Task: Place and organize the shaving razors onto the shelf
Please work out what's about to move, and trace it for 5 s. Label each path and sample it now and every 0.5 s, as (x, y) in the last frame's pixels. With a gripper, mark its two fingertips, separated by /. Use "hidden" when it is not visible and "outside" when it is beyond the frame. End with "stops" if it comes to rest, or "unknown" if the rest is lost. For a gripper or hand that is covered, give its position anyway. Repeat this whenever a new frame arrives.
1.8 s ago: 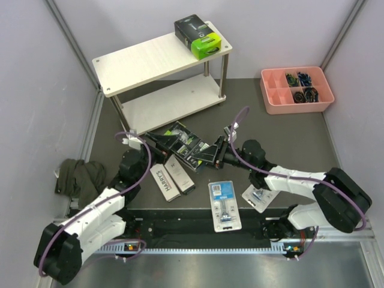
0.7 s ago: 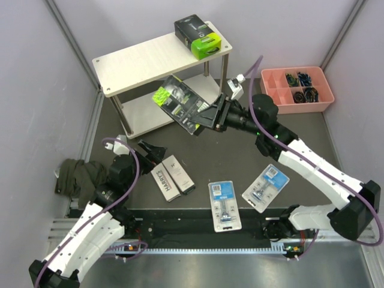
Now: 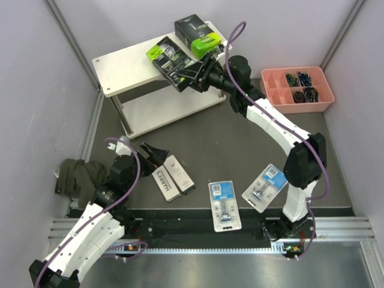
black and green razor box: (171, 64) (170, 57) (171, 54) (173, 53) (173, 53) (173, 51) (172, 47) stops
robot's left gripper: (155, 160)/(167, 151) (155, 162)/(167, 153) (155, 163)/(168, 154) (161, 143)/(175, 138) (187, 93)/(187, 93) (189, 75)/(189, 75) (187, 69)/(187, 69) (189, 69)/(189, 69) (186, 86)/(194, 84) (173, 111)/(185, 108) (166, 151)/(179, 143)
robot's right gripper: (176, 74)/(179, 79) (173, 63)/(176, 70) (175, 59)/(177, 68) (178, 57)/(181, 69) (180, 56)/(183, 68) (181, 56)/(183, 68) (180, 57)/(183, 69) (184, 66)/(187, 79) (194, 76)/(198, 88) (202, 108)/(211, 118) (199, 141)/(211, 149)

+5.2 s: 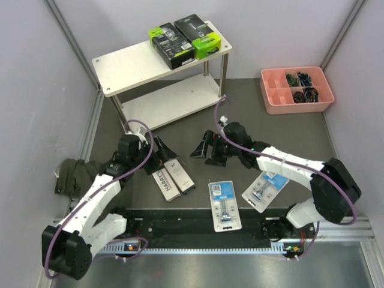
white razor box with H logo: (179, 174) (179, 174) (179, 174) (179, 174) (180, 174) (181, 172) (184, 172) (186, 166) (183, 166) (182, 162) (181, 159)
robot's left gripper: (164, 165)/(177, 156) (164, 175)/(178, 163) (160, 178)/(174, 165) (160, 179)/(174, 166) (160, 179)/(174, 166) (161, 179)/(174, 166) (161, 179)/(175, 166) (170, 168)/(181, 155) (177, 159)/(185, 150) (180, 159)/(185, 154) (182, 159)/(185, 155)
robot's right gripper: (191, 156)/(204, 162) (180, 175)/(197, 173) (180, 184)/(196, 179) (179, 188)/(193, 182) (178, 189)/(192, 183) (183, 186)/(193, 182) (185, 185)/(195, 181) (191, 179)/(201, 175) (187, 182)/(197, 178) (185, 178)/(195, 174) (184, 176)/(194, 172)

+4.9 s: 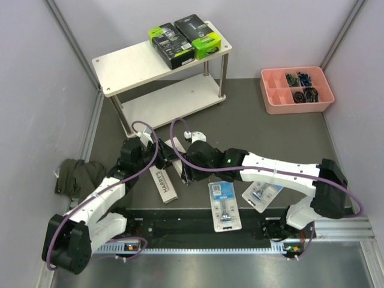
white razor box with H logo: (181, 159) (184, 159) (188, 150) (193, 137) (194, 133) (194, 132) (197, 133) (206, 131) (208, 121) (196, 107) (171, 89)
robot's left gripper: (182, 159)/(185, 155) (183, 157)/(186, 154) (190, 146)/(192, 143) (196, 133)/(196, 129) (198, 130)/(198, 127) (199, 130)/(199, 127) (199, 133)/(199, 125) (190, 135)/(196, 127) (180, 144)/(190, 136) (172, 159)/(186, 152) (164, 162)/(180, 156)
robot's right gripper: (184, 176)/(194, 172) (181, 172)/(199, 166) (205, 158)/(217, 164) (204, 154)/(209, 162) (200, 151)/(203, 157) (200, 147)/(201, 150) (202, 149)/(203, 151) (210, 148)/(212, 150) (217, 137)/(220, 139) (206, 125)/(209, 127) (179, 109)/(181, 111)

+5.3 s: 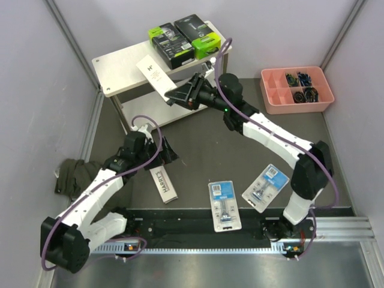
white razor box with H logo: (158, 79) (150, 65) (152, 59) (153, 60) (154, 60) (155, 61) (153, 60) (152, 58) stops
robot's left gripper: (161, 163)/(178, 157) (155, 154)/(172, 151) (160, 133)/(162, 133) (167, 110)/(167, 110) (168, 96)/(168, 96) (166, 81)/(166, 81) (166, 78)/(166, 78) (160, 76)/(160, 76) (155, 76)/(155, 76) (156, 83)/(159, 82) (148, 114)/(162, 109)
robot's right gripper: (166, 95)/(168, 98) (155, 82)/(157, 85) (157, 74)/(158, 79) (158, 73)/(159, 78) (158, 69)/(160, 77) (159, 67)/(161, 76) (161, 65)/(162, 74) (161, 69)/(163, 77) (166, 83)/(168, 92) (173, 99)/(178, 106) (164, 150)/(182, 150)

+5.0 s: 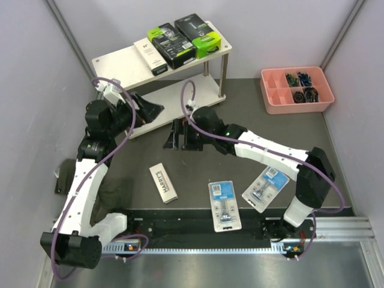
white HARRY'S razor box: (163, 183) (163, 183) (163, 183) (163, 183) (165, 182) (171, 181) (183, 178) (190, 169) (189, 164) (186, 160) (185, 158)
robot's left gripper: (148, 111)/(162, 106) (146, 146)/(161, 138) (138, 160)/(154, 150) (134, 165)/(151, 154) (131, 169)/(148, 158) (135, 169)/(152, 159) (144, 163)/(160, 153) (161, 149)/(172, 140) (169, 148)/(175, 141) (177, 151)/(183, 146) (182, 150)/(183, 148)
robot's right gripper: (164, 147)/(181, 148) (164, 181)/(183, 173) (162, 191)/(180, 181) (160, 193)/(176, 185) (165, 192)/(173, 188) (171, 192)/(179, 188) (183, 184)/(191, 180) (191, 178)/(200, 174) (189, 173)/(197, 169) (181, 166)/(190, 162) (183, 167)/(192, 164)

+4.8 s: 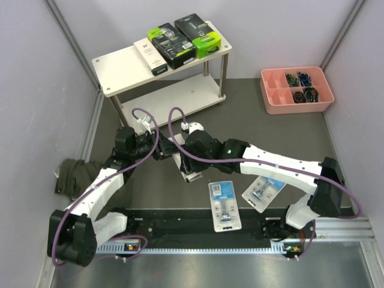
white HARRY'S razor box: (185, 158) (185, 157) (189, 144) (190, 136) (190, 133) (190, 133) (191, 134) (193, 133) (195, 133) (181, 122) (163, 108)
robot's left gripper: (181, 150)/(183, 148) (182, 150)/(184, 148) (186, 136)/(186, 134) (188, 127)/(188, 125) (188, 125)/(187, 123) (188, 126)/(187, 124) (188, 128)/(186, 122) (185, 131)/(188, 123) (153, 144)/(168, 134) (130, 160)/(148, 147) (128, 161)/(146, 149)
robot's right gripper: (183, 168)/(192, 164) (178, 167)/(198, 159) (203, 147)/(220, 151) (204, 150)/(211, 159) (198, 146)/(203, 154) (197, 146)/(199, 149) (197, 147)/(198, 149) (200, 148)/(201, 150) (203, 146)/(204, 148) (199, 142)/(200, 143) (183, 127)/(184, 128)

